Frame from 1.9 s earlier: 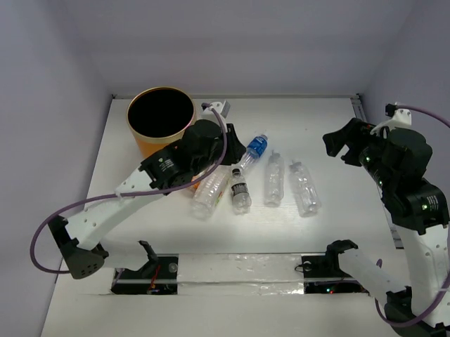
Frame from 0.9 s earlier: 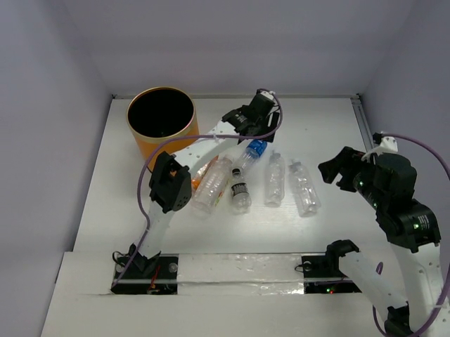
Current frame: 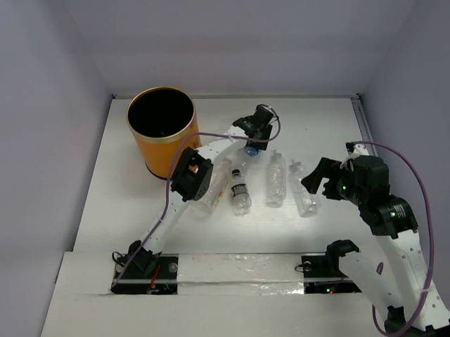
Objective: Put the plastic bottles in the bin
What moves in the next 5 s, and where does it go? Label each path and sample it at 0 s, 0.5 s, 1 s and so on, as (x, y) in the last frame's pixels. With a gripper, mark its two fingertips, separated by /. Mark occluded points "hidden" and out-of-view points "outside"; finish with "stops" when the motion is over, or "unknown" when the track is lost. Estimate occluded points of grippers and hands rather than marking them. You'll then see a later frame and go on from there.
blue-label bottle: (247, 155) (253, 121) (190, 72) (158, 79) (166, 122) hidden (169, 139) stops
clear unlabeled bottle: (276, 179) (274, 179) (274, 179) (274, 179) (275, 179) (268, 139) (230, 80) (179, 75) (173, 109) hidden hidden
clear unlabeled bottle: (304, 188) (304, 188) (304, 188) (303, 188) (301, 189) (296, 188) stops
robot's left gripper: (249, 144)/(261, 147) (254, 110)/(268, 111) (179, 19)/(197, 15) (145, 66)/(160, 60) (145, 80)/(168, 73) (184, 83)/(190, 82) (205, 165)/(207, 165) (195, 195)/(198, 194) (193, 199)/(208, 200) (210, 192)/(228, 194) (234, 195)/(255, 198)
robot's right gripper: (302, 180)/(322, 184) (287, 167)/(307, 173) (275, 161)/(294, 165) (270, 164)/(288, 169) (267, 166)/(283, 170) (264, 147)/(277, 151) (235, 50)/(248, 54) (171, 60)/(183, 64) (162, 69)/(183, 72) (206, 81)/(207, 81) (285, 141)/(294, 143)

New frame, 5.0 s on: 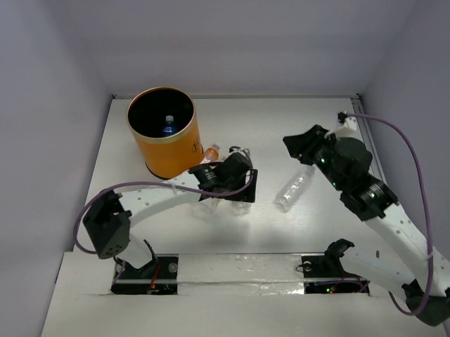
clear unlabeled bottle: (294, 187) (294, 187) (294, 187) (294, 187) (292, 186) (291, 184) (289, 183) (253, 121) (197, 81) (164, 95) (155, 112)
small black-label bottle: (240, 192) (240, 190) (242, 189) (247, 185) (249, 140) (197, 89) (162, 88) hidden hidden hidden hidden
robot's left gripper: (233, 195)/(254, 198) (234, 192)/(256, 193) (230, 192)/(251, 194) (242, 186)/(256, 188) (255, 148)/(270, 150) (187, 78)/(201, 74) (151, 85)/(165, 80) (145, 104)/(169, 98) (139, 94)/(150, 89) (152, 131)/(159, 129) (205, 160)/(215, 161)
robot's right gripper: (284, 137)/(292, 139) (290, 175)/(302, 176) (293, 182)/(306, 185) (295, 174)/(315, 183) (293, 167)/(313, 177) (285, 171)/(304, 180) (284, 170)/(299, 177) (257, 118)/(271, 122) (190, 59)/(205, 62) (158, 87)/(180, 88) (225, 91)/(225, 91)

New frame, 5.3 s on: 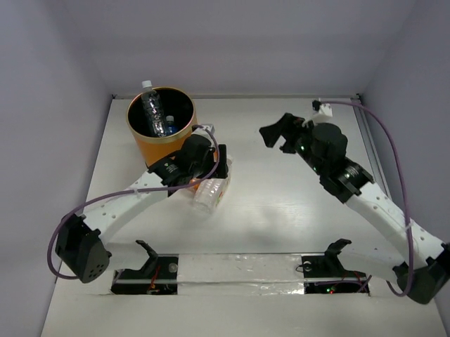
large clear bottle with fruit label: (212, 186) (212, 186) (214, 185) (221, 178) (215, 130) (169, 71) (157, 72) (167, 93) (170, 102) stops
orange-label bottle: (201, 169) (201, 169) (201, 169) (201, 169) (201, 169) (201, 169) (201, 169) (202, 169) (204, 168) (206, 129) (192, 81)
robot's left gripper: (204, 168)/(227, 169) (204, 174)/(228, 178) (207, 172)/(232, 177) (216, 176)/(235, 181) (217, 123)/(240, 125) (146, 63)/(172, 55) (139, 62)/(163, 54) (152, 94)/(174, 88) (143, 97)/(171, 89) (132, 83)/(162, 73) (118, 65)/(126, 59)
robot's right gripper: (260, 128)/(281, 132) (275, 158)/(295, 162) (275, 160)/(295, 164) (276, 159)/(296, 162) (275, 137)/(290, 140) (226, 144)/(244, 149) (207, 156)/(226, 163) (201, 161)/(219, 168) (202, 161)/(211, 166) (213, 139)/(222, 143) (186, 59)/(198, 59)

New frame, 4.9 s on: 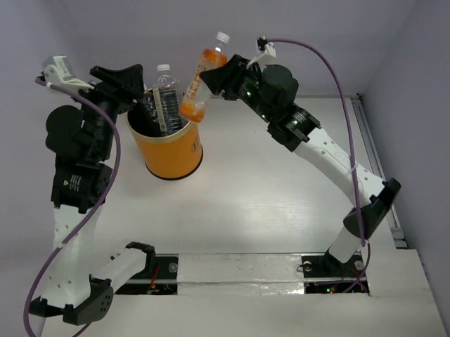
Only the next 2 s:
orange-label bottle: (204, 79) (161, 86) (148, 118) stops
robot's left gripper: (123, 73)/(138, 64) (121, 73)/(128, 67) (113, 85)/(138, 68) (111, 86)/(137, 70) (129, 114)/(154, 103)
robot's right gripper: (201, 73)/(212, 75) (156, 82)/(168, 79) (138, 117)/(160, 102) (168, 88)/(188, 78) (349, 146)/(357, 149)

